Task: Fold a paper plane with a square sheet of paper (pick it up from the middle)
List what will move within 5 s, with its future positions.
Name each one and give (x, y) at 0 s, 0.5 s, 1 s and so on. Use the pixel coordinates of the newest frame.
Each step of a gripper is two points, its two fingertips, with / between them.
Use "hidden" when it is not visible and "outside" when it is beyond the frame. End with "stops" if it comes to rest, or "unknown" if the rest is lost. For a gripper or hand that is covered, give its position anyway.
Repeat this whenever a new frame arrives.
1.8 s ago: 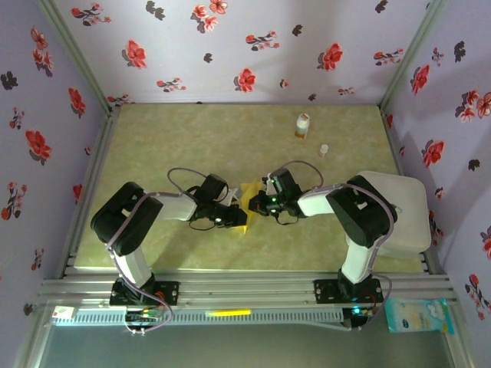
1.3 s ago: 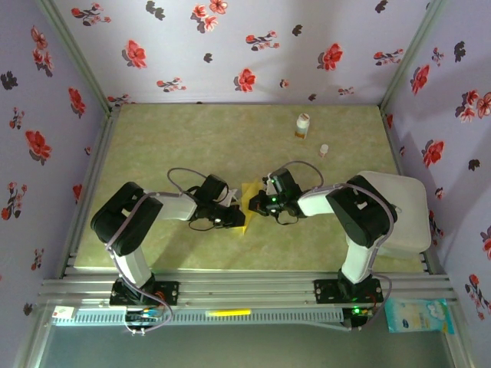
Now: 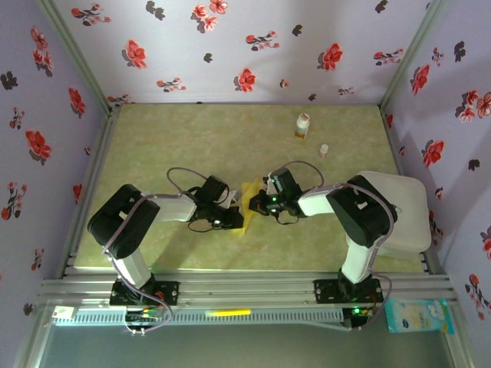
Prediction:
robot's left gripper: (243, 227)/(244, 226) (241, 220)/(241, 220) (256, 221)/(256, 221) (251, 224)/(251, 224) (249, 225)/(249, 225) (246, 227)/(246, 227) (239, 232)/(239, 232) (249, 213)/(249, 213) (247, 216)/(248, 216) stops
robot's right gripper: (250, 207)/(250, 207) (250, 207)/(250, 207) (250, 207)/(250, 207) (249, 207)/(249, 207) (249, 207)/(249, 207) (249, 207)/(250, 207) (249, 207)/(250, 207) (249, 207)/(250, 207) (249, 207)/(250, 207) (257, 197)/(258, 198) (253, 195)/(253, 195)

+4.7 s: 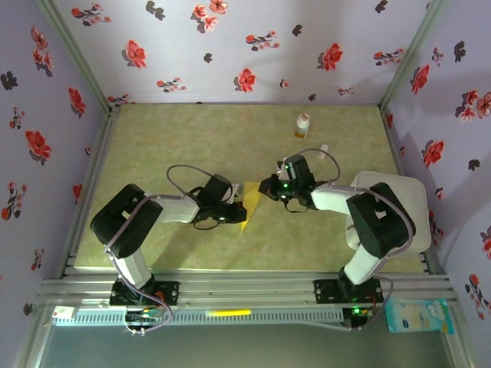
robot's right gripper: (259, 190)/(259, 190) (250, 196)/(250, 196) (259, 195)/(259, 195) (263, 193)/(263, 193) (250, 195)/(250, 195) (262, 188)/(263, 189) (269, 183)/(270, 184) (262, 179)/(263, 180) (265, 183)/(266, 183) (268, 172)/(269, 173) (252, 194)/(252, 195)

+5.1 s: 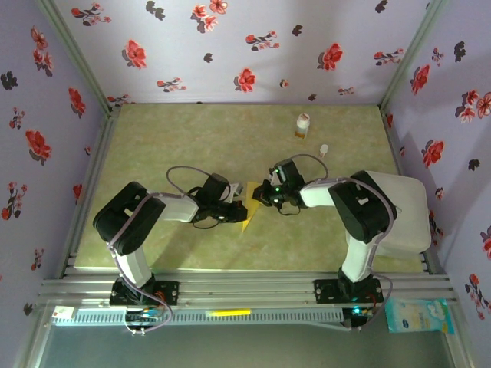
robot's left gripper: (248, 217)/(248, 217) (246, 218)/(246, 218) (256, 212)/(257, 212) (253, 219)/(253, 219) (243, 228)/(243, 228) (250, 219)/(250, 219) (244, 231)/(244, 231) (241, 221)/(241, 221) (252, 210)/(253, 210) (249, 215)/(249, 215) (249, 215)/(249, 215)
robot's right gripper: (253, 197)/(253, 198) (254, 199)/(254, 199) (254, 199)/(254, 199) (254, 199)/(254, 199) (254, 199)/(254, 199) (254, 199)/(254, 199) (254, 199)/(254, 199) (254, 199)/(254, 199) (254, 198)/(254, 199) (259, 196)/(260, 196) (273, 179)/(274, 180)

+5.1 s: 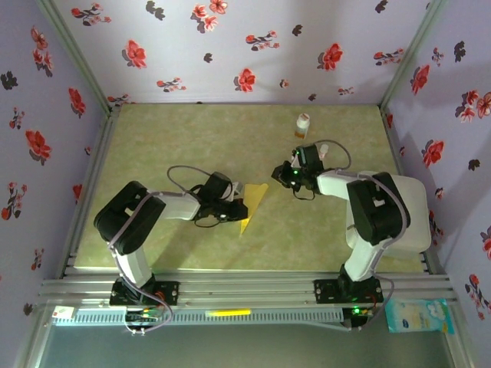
robot's left gripper: (248, 216)/(248, 216) (238, 202)/(240, 201) (240, 211)/(243, 210) (241, 212)/(245, 211) (247, 213)/(249, 213) (248, 209)/(248, 209) (239, 208)/(239, 208) (237, 208)/(238, 208) (237, 209)/(239, 209) (238, 211)/(241, 211) (239, 213)/(241, 213)
robot's right gripper: (272, 176)/(274, 177) (269, 195)/(272, 196) (268, 195)/(271, 197) (267, 195)/(270, 197) (267, 196)/(270, 198) (266, 194)/(270, 197) (250, 191)/(256, 195) (248, 198)/(253, 201) (252, 204)/(253, 204) stops

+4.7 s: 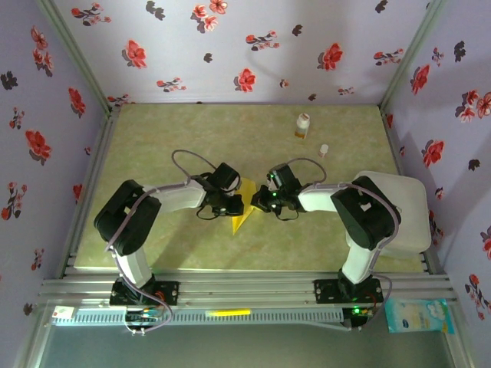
yellow folded paper: (243, 202) (243, 202) (236, 194) (232, 189) (232, 187) (233, 187) (233, 187) (233, 187) (234, 186) (236, 186) (239, 187)
robot's left gripper: (238, 212)/(241, 212) (241, 213)/(241, 213) (232, 203)/(232, 203) (229, 196)/(229, 196) (230, 195)/(230, 195) (230, 194)/(233, 195) (229, 194)/(233, 194) (227, 194)/(234, 195) (229, 194)/(237, 194) (231, 193)/(239, 194) (232, 193)/(243, 194)
robot's right gripper: (252, 204)/(252, 204) (252, 204)/(253, 205) (262, 192)/(266, 195) (267, 198)/(272, 201) (267, 200)/(273, 203) (267, 200)/(272, 203) (271, 194)/(276, 198) (274, 195)/(280, 199) (275, 197)/(280, 201) (277, 197)/(283, 201) (279, 189)/(286, 193)

